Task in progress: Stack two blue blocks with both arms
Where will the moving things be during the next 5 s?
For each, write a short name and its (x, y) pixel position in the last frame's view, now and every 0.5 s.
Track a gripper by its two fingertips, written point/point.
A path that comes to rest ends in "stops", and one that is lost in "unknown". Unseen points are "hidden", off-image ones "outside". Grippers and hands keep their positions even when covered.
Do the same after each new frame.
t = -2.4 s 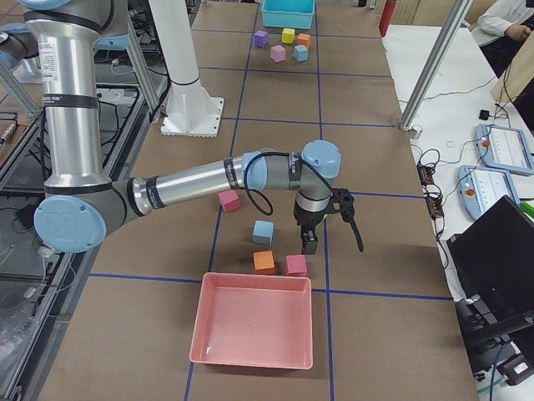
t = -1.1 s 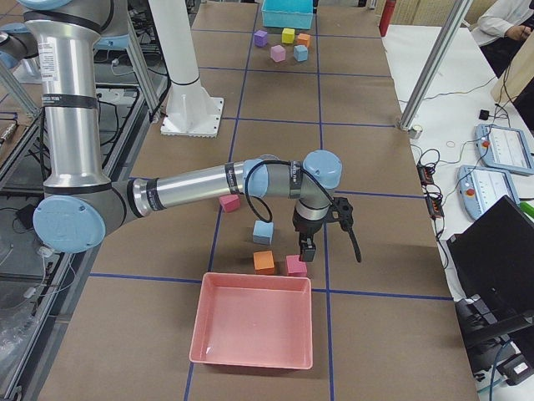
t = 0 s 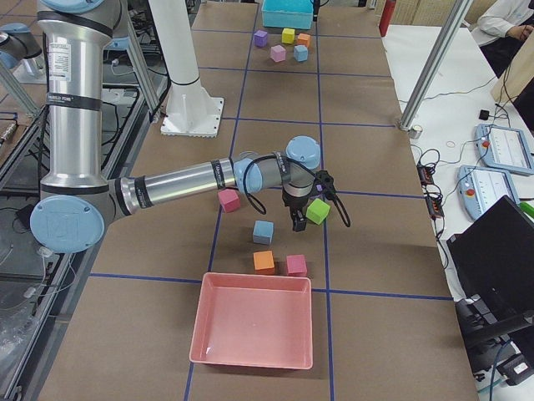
robot's right gripper: (288, 205)/(296, 228) (287, 205)/(290, 227) (279, 215)/(278, 238) (280, 208)/(277, 230) (270, 219)/(267, 241) (271, 215)/(267, 236) (270, 210)/(267, 231) (267, 212)/(265, 233) (266, 216)/(263, 237) (267, 219)/(265, 240) (269, 220)/(267, 241)

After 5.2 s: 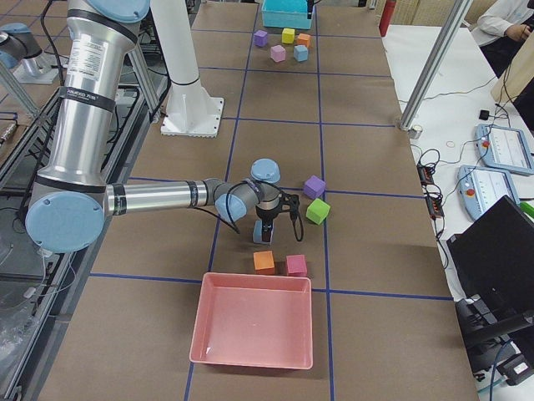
light blue block: (263, 232) (263, 232) (264, 231) (268, 216) (276, 184) (283, 152) (287, 135) (287, 125) (287, 116) (283, 115) (278, 115)
robot's right gripper: (270, 220)/(268, 240) (268, 223)/(266, 241) (267, 224)/(266, 240) (270, 218)/(269, 230) (279, 190)/(278, 202) (289, 148)/(289, 158) (287, 122)/(288, 130) (288, 114)/(289, 122) (289, 112)/(290, 120) (282, 114)/(283, 121) (278, 113)/(278, 121)

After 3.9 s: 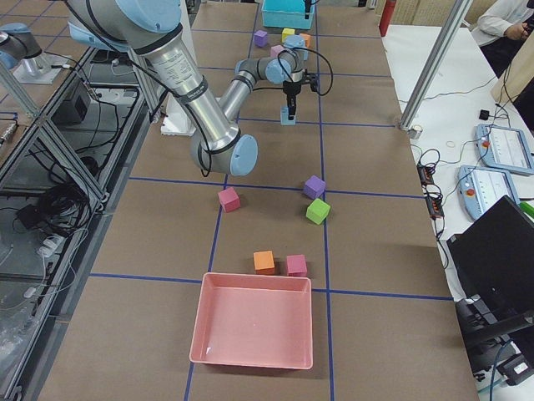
light blue block: (288, 116) (283, 115) stops
robot's right gripper: (289, 112)/(290, 119) (283, 114)/(284, 121) (278, 114)/(278, 122) (280, 109)/(279, 116) (282, 107)/(281, 114) (282, 110)/(281, 117) (282, 110)/(282, 117) (282, 110)/(281, 117) (282, 108)/(281, 118) (283, 101)/(283, 112) (293, 105)/(292, 119)

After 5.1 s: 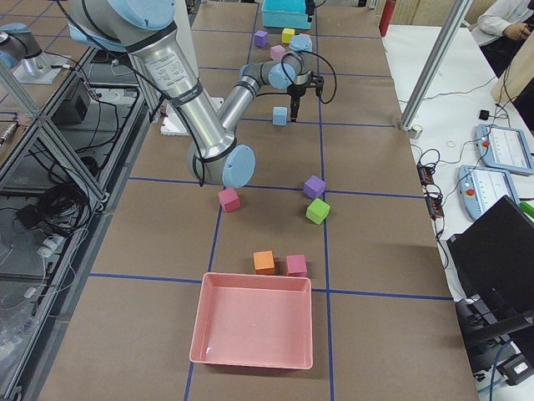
robot's left gripper: (306, 13)/(308, 21) (309, 26)/(313, 33) (309, 34)/(313, 42) (306, 38)/(310, 46) (300, 40)/(304, 48) (298, 44)/(302, 52) (297, 44)/(301, 53) (297, 45)/(301, 53) (298, 48)/(301, 55) stops
robot's right gripper: (294, 106)/(293, 121) (305, 116)/(305, 131) (310, 123)/(311, 139) stops

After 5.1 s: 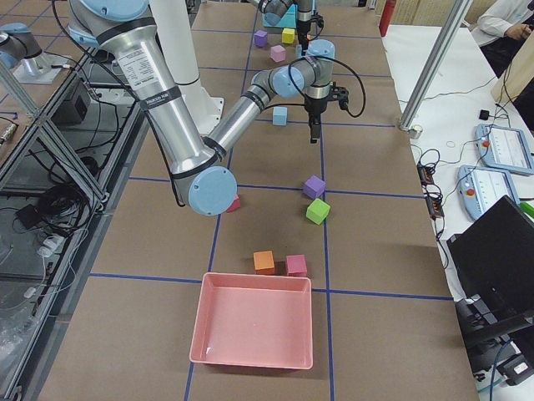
light blue block: (302, 52) (298, 58) hidden hidden (289, 98) (288, 99) (286, 100) (285, 103) stops
robot's left gripper: (300, 49)/(302, 54) (297, 55)/(299, 60) (289, 68)/(289, 75) (287, 82)/(288, 89) (288, 91)/(288, 98) (288, 95)/(288, 102) (286, 97)/(286, 104) (284, 98)/(283, 106) stops

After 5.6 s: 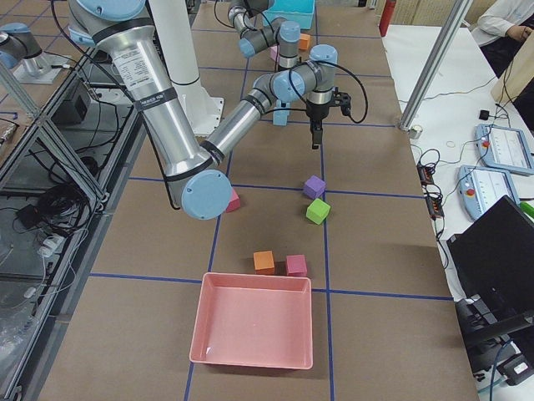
robot's left gripper: (284, 96)/(283, 106) (287, 86)/(286, 96) (300, 63)/(298, 72) (316, 30)/(312, 38) (323, 5)/(318, 13) outside/(318, 1) outside outside stops
robot's right gripper: (313, 131)/(315, 148) (316, 131)/(319, 148) (326, 155)/(331, 174) (323, 183)/(327, 205) (318, 216)/(322, 241) (311, 247)/(316, 274) (313, 248)/(317, 277) (314, 250)/(319, 279) stops

